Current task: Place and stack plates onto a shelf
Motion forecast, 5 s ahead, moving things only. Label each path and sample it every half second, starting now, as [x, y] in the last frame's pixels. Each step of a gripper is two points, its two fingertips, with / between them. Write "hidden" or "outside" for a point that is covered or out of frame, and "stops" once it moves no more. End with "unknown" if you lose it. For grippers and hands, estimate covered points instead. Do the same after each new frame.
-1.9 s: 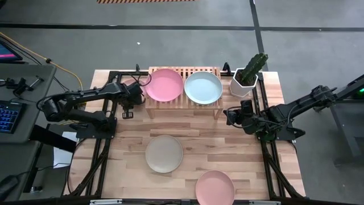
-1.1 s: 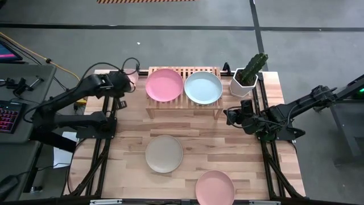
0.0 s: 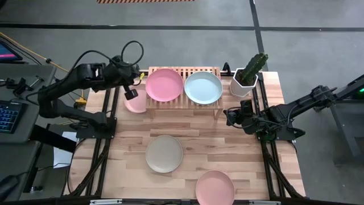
light pink plate: [139, 98] [139, 98] [139, 98] [139, 98] [141, 98] [141, 98] [140, 98] [140, 98] [139, 97] [137, 94] [133, 91]
bright pink plate: [164, 85] [164, 85] [164, 85] [171, 84] [175, 84] stops
light blue plate: [203, 88] [203, 88] [203, 88] [210, 86] [214, 85] stops
slatted wooden shelf: [184, 90] [184, 90] [184, 90] [191, 89] [195, 88] stops
robot's left gripper: [135, 75]/[135, 75] [135, 93]/[135, 93] [142, 105]/[142, 105] [151, 103]/[151, 103] [148, 100]/[148, 100] [140, 109]/[140, 111] [143, 109]/[144, 115] [143, 108]/[144, 115] [141, 106]/[142, 112] [140, 109]/[140, 109] [139, 106]/[139, 106]

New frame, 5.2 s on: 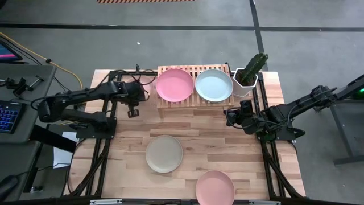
light pink plate: [132, 89] [133, 68] [164, 69] [179, 81] [178, 84] stops
robot's left gripper: [138, 102]/[138, 102] [134, 86]/[134, 86] [158, 89]/[158, 89] [171, 99]/[171, 99] [171, 99]/[171, 99] [171, 94]/[171, 98] [165, 104]/[165, 109] [153, 131]/[154, 134] [143, 141]/[146, 142] [148, 144]/[151, 145] [152, 148]/[154, 149]

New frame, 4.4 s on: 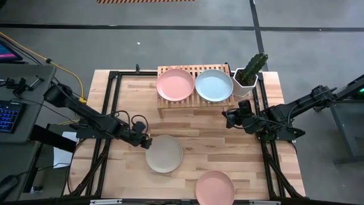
beige plate: [164, 154] [167, 155] [170, 151] [174, 147] [177, 143] [183, 145] [181, 144] [173, 145] [175, 143] stops
robot's left gripper: [148, 143]/[151, 144] [151, 148]/[154, 149] [156, 147]/[156, 147] [160, 136]/[160, 136] [164, 132]/[164, 132] [169, 133]/[169, 133] [170, 131]/[171, 133] [163, 124]/[165, 127] [153, 124]/[155, 126] [159, 130]/[159, 130] [164, 134]/[164, 134]
robot's right gripper: [222, 113]/[222, 113] [222, 113]/[222, 113] [218, 114]/[218, 114] [201, 128]/[203, 126] [194, 132]/[199, 128] [193, 135]/[198, 131] [202, 131]/[202, 131] [207, 136]/[208, 135] [191, 144]/[195, 142] [183, 138]/[187, 136] [184, 140]/[189, 138]

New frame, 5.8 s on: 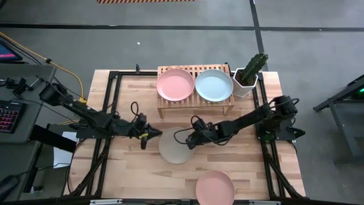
beige plate: [177, 145] [177, 146] [180, 142] [195, 119] [210, 96] [219, 81] [217, 80] [216, 83] [215, 84] stops
robot's left gripper: [162, 133]/[162, 133] [160, 129]/[160, 129] [160, 129]/[160, 129] [160, 129]/[160, 129] [161, 125]/[161, 125] [162, 123]/[162, 123] stops
robot's right gripper: [189, 137]/[193, 134] [189, 138]/[194, 135] [191, 142]/[191, 142] [207, 144]/[207, 144] [216, 109]/[216, 109] [238, 79]/[238, 79] [233, 82]/[233, 82] [231, 84]/[232, 85] [227, 87]/[233, 88] [230, 94]/[234, 95] [223, 162]/[225, 158]

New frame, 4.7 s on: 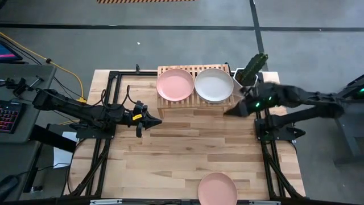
light pink plate: [218, 192] [218, 192] [218, 192] [217, 177] [217, 162] [217, 153] [217, 153] [216, 154] [207, 135] [195, 105] [185, 79]
robot's left gripper: [162, 122]/[162, 122] [162, 120]/[162, 120] [162, 120]/[162, 120] [162, 121]/[162, 121] [162, 121]/[162, 121] [162, 121]/[162, 121] [162, 121]/[162, 121] [162, 120]/[162, 120] [161, 118]/[161, 118] [143, 102]/[143, 102] [142, 101]/[142, 101]
robot's right gripper: [224, 113]/[226, 112] [233, 188]/[236, 182] [223, 191]/[224, 191] [218, 168]/[218, 168] [206, 142]/[206, 142] [233, 141]/[233, 141] [230, 145]/[234, 145] [225, 151]/[230, 151] [219, 150]/[219, 150] [205, 111]/[205, 111] [203, 78]/[203, 78]

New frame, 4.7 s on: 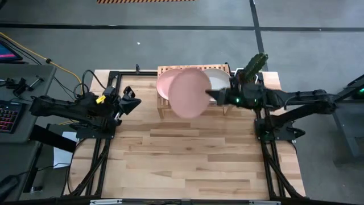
light pink plate: [189, 93] [182, 78] [177, 78] [176, 80] [175, 83] stops
robot's left gripper: [141, 101]/[141, 101] [142, 101]/[142, 101] [143, 101]/[143, 101] [144, 100]/[144, 100] [144, 100]/[144, 100] [144, 98]/[144, 98] [144, 98]/[144, 98] [142, 102]/[142, 102] [135, 107]/[135, 107] [134, 112]/[134, 112] [133, 113]/[133, 113]
robot's right gripper: [206, 93]/[206, 93] [198, 77]/[198, 77] [193, 78]/[193, 78] [191, 82]/[193, 82] [196, 79]/[201, 79] [207, 105]/[210, 101] [225, 119]/[225, 119] [225, 123]/[225, 123] [224, 123]/[224, 123] [224, 120]/[224, 120] [224, 123]/[224, 123]

